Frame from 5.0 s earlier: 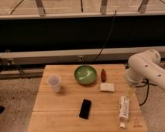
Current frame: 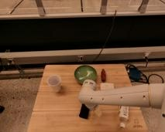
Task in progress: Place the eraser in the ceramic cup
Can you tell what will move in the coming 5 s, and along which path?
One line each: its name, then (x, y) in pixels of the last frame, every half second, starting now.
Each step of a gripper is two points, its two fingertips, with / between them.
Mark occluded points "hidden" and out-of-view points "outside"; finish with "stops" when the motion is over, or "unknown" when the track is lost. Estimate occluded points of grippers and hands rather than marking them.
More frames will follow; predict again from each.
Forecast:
black eraser: (85, 109) (85, 109) (84, 109) (84, 108) (83, 108) (83, 108) (83, 111) stops
robot's right gripper: (99, 113)/(85, 101) (98, 114)/(85, 101) (98, 114)/(84, 101) (97, 114)/(84, 101) (97, 114)/(84, 102) (97, 114)/(83, 102) (96, 114)/(82, 102) (95, 113)/(80, 101) (93, 114)/(78, 103) (89, 114)/(75, 105) (86, 112)/(79, 108)

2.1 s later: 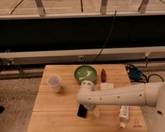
black eraser: (83, 108) (83, 108) (83, 112) (83, 112) (83, 112) (83, 112) (83, 112) (82, 107) (79, 101) (78, 95) (77, 89)
robot's right gripper: (97, 114)/(84, 102) (97, 114)/(83, 102) (96, 114)/(82, 101) (95, 114)/(80, 101) (92, 114)/(77, 103) (89, 114)/(75, 105) (84, 111)/(80, 108) (82, 104)/(81, 104) (80, 99)/(79, 99) (79, 93)/(78, 92) (78, 87)/(77, 86)

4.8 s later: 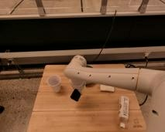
black eraser: (78, 91) (76, 86) (74, 82) (71, 79) (68, 77) (65, 74) (62, 75) (60, 75) (59, 75) (58, 75) (58, 74)
robot's right gripper: (79, 90)/(78, 90) (77, 84)/(76, 84) (74, 81)/(73, 80) (71, 78)/(70, 78) (68, 75)/(67, 75) (66, 73)/(64, 73) (62, 73)/(61, 73) (60, 73)/(59, 73) (60, 73)/(59, 72) (59, 72)/(58, 72) (58, 72)/(57, 72)

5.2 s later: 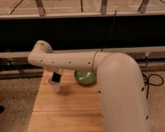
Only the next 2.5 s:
black eraser: (57, 74) (57, 75) (57, 75) (57, 76) (57, 77) (64, 78)
robot's right gripper: (58, 72)/(57, 72) (58, 72)/(57, 72) (59, 73)/(55, 72) (61, 74)/(53, 72) (65, 74)/(48, 72) (65, 75)/(48, 72)

